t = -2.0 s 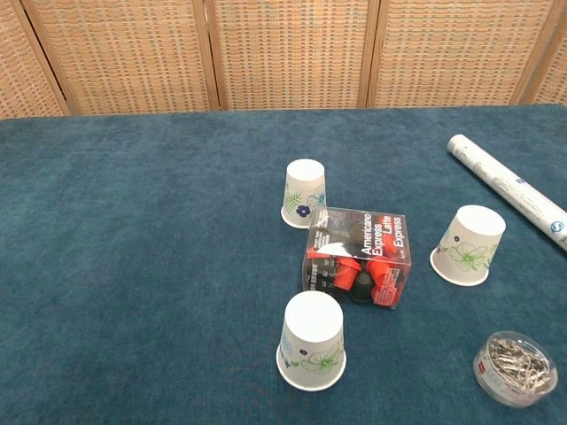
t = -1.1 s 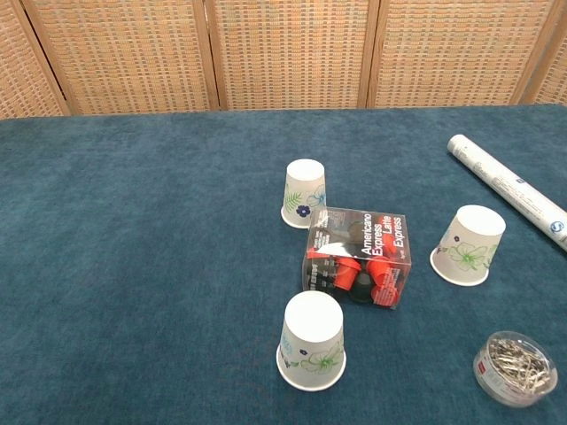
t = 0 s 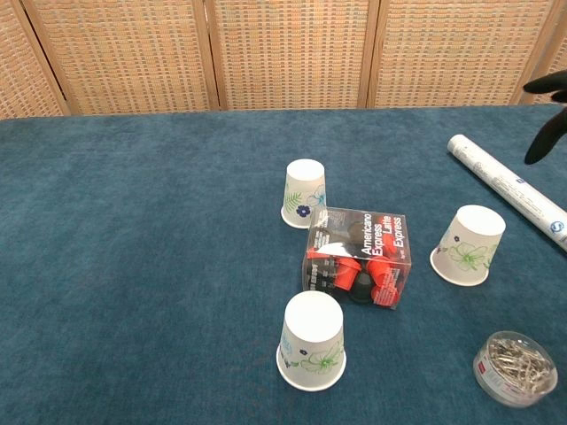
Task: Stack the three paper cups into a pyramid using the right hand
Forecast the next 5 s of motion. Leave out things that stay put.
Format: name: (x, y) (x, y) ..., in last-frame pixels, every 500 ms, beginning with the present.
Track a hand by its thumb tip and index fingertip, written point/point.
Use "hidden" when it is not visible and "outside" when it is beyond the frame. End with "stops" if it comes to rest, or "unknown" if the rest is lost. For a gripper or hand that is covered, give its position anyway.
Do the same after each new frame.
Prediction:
white floral paper cup: (312, 342) (312, 342) (312, 342) (312, 342) (312, 342) (312, 342) (312, 342) (312, 342) (313, 345) (310, 338) (327, 292)
silver and black robot hand: (565, 270)/(527, 162) (481, 315)/(415, 215) (431, 316)/(375, 225) (376, 354)/(322, 265) (352, 357)/(304, 274) (333, 362)/(286, 278) (326, 364)/(280, 280) (333, 364)/(290, 283) (336, 364)/(304, 299) (330, 358)/(304, 295) (349, 312)/(322, 248)

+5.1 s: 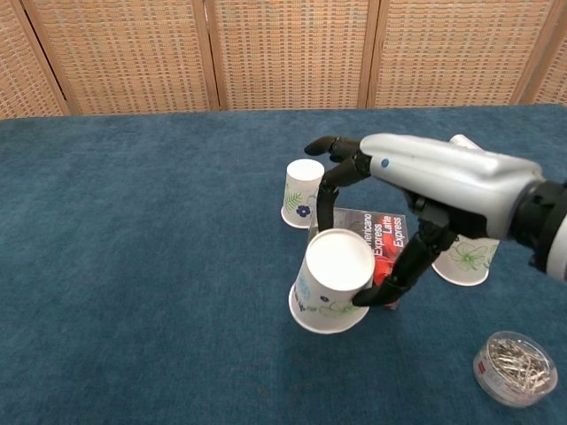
white floral paper cup: (331, 282) (332, 189) (340, 146) (355, 153) (370, 172) (369, 189) (362, 192) stops
silver and black robot hand: (353, 301)/(326, 237) (349, 204)/(325, 144) (349, 155)/(333, 107) (363, 159)/(350, 118) (376, 177)/(365, 140) (374, 193)/(364, 157) (367, 197)/(355, 158) (371, 198)/(348, 143) (403, 184)/(375, 122) (464, 178)/(431, 118) (497, 211)/(463, 155)

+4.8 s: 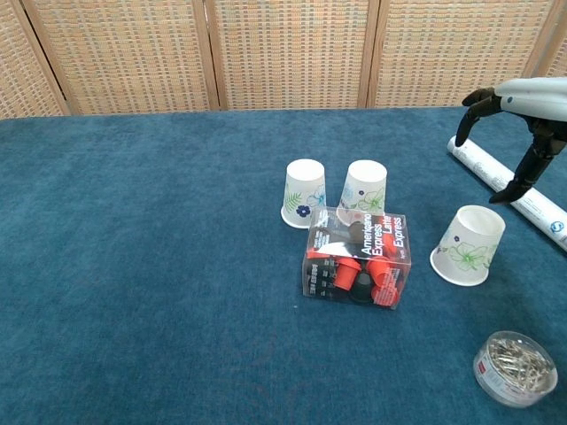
white floral paper cup: (468, 246) (468, 246) (468, 246) (468, 246) (469, 250) (454, 205) (403, 137) (362, 141) (342, 143) stops
silver and black robot hand: (491, 201)/(457, 145) (507, 226)/(472, 170) (497, 243)/(466, 190) (485, 251)/(458, 204) (485, 255)/(468, 217) (469, 208)/(454, 170) (419, 142)/(401, 98) (373, 143)/(356, 104) (350, 144)/(333, 108) (349, 145)/(332, 110) (358, 140)/(336, 100)

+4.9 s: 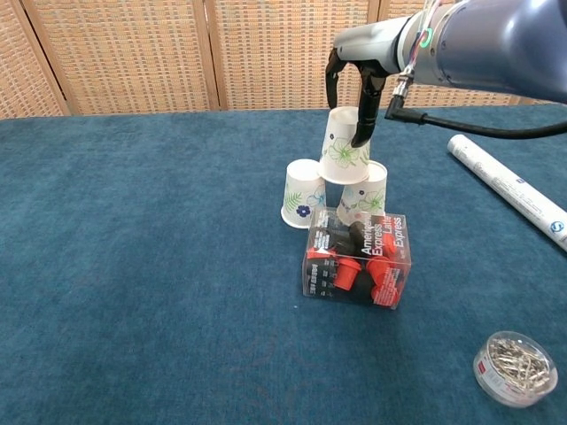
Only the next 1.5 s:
silver and black robot hand: (353, 145)/(333, 108) (375, 120)/(346, 67) (453, 107)/(425, 20) outside

